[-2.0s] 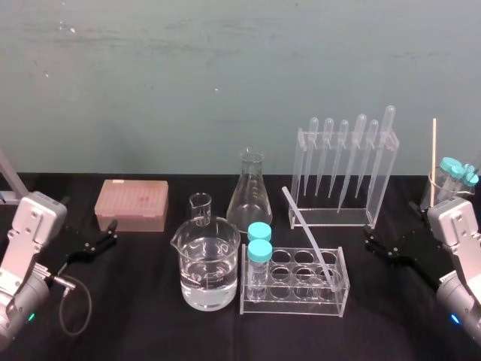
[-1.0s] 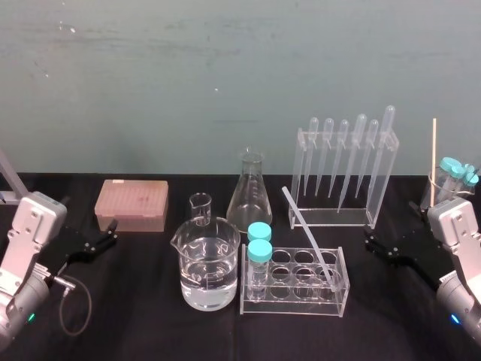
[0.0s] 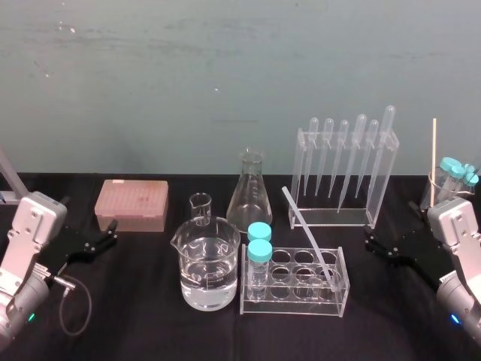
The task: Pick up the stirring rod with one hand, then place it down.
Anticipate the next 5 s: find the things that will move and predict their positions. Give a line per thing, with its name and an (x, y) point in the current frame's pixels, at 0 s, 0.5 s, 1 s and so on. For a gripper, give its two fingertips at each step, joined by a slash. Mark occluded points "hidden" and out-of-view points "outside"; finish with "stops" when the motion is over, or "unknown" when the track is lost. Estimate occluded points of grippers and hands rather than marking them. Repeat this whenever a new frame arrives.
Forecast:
translucent white stirring rod: (310, 238) (310, 238) (310, 238) (310, 238) (310, 238) (310, 238) (310, 238) (311, 238) (312, 238) (311, 227) (310, 210)
robot's right gripper: (365, 225)/(406, 204) (385, 190)/(432, 173) (331, 195)/(371, 167) (291, 214)/(321, 185) (283, 210)/(310, 186) (277, 215)/(302, 192) (278, 214)/(301, 191) (283, 208)/(296, 195) (292, 203)/(294, 201) (292, 203)/(294, 201) (297, 179)/(299, 177)

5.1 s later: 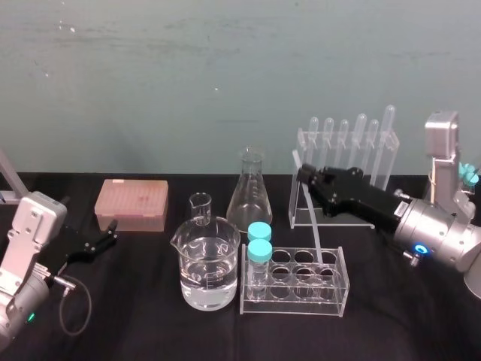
translucent white stirring rod: (310, 206) (325, 168) (329, 165) (331, 171) (331, 175) (331, 175) (331, 175) (331, 175) (331, 175) (331, 175) (332, 180)
robot's right gripper: (298, 172)/(300, 170) (322, 126)/(325, 124) (331, 143)/(334, 140) stops

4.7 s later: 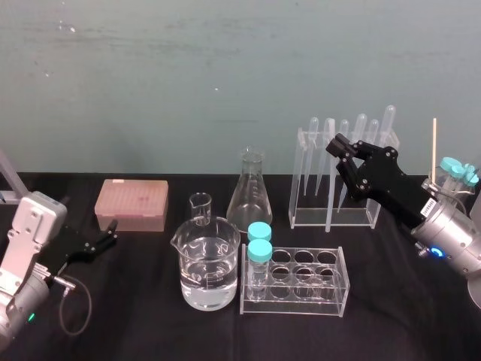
translucent white stirring rod: (331, 175) (332, 183) (328, 199) (319, 213) (315, 224) (314, 226) (313, 229) (310, 238) stops
robot's right gripper: (330, 140)/(333, 138) (330, 149)/(332, 146) (325, 164)/(328, 161) (313, 181)/(315, 178) (304, 192)/(306, 189) (303, 193)/(305, 191) (303, 193)/(305, 190) (295, 198)/(307, 182) (290, 205)/(312, 177) (331, 160)/(365, 142) (352, 188)/(389, 175)

